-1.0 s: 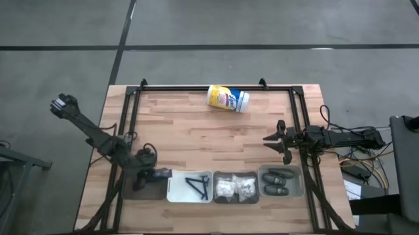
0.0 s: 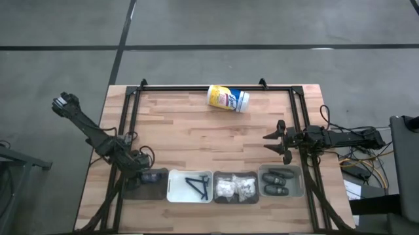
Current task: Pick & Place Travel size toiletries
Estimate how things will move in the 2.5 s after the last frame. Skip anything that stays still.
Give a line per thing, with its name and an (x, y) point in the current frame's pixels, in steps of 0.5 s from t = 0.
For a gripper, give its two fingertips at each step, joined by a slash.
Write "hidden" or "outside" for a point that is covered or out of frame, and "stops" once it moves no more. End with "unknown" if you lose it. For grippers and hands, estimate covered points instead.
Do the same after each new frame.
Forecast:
black deodorant bottle: (148, 178) (148, 188) stops
robot's left gripper: (144, 178)/(143, 184) (145, 176)/(145, 183) (157, 169)/(156, 177) (171, 157)/(170, 165) (161, 145)/(160, 154) (162, 143)/(161, 152)

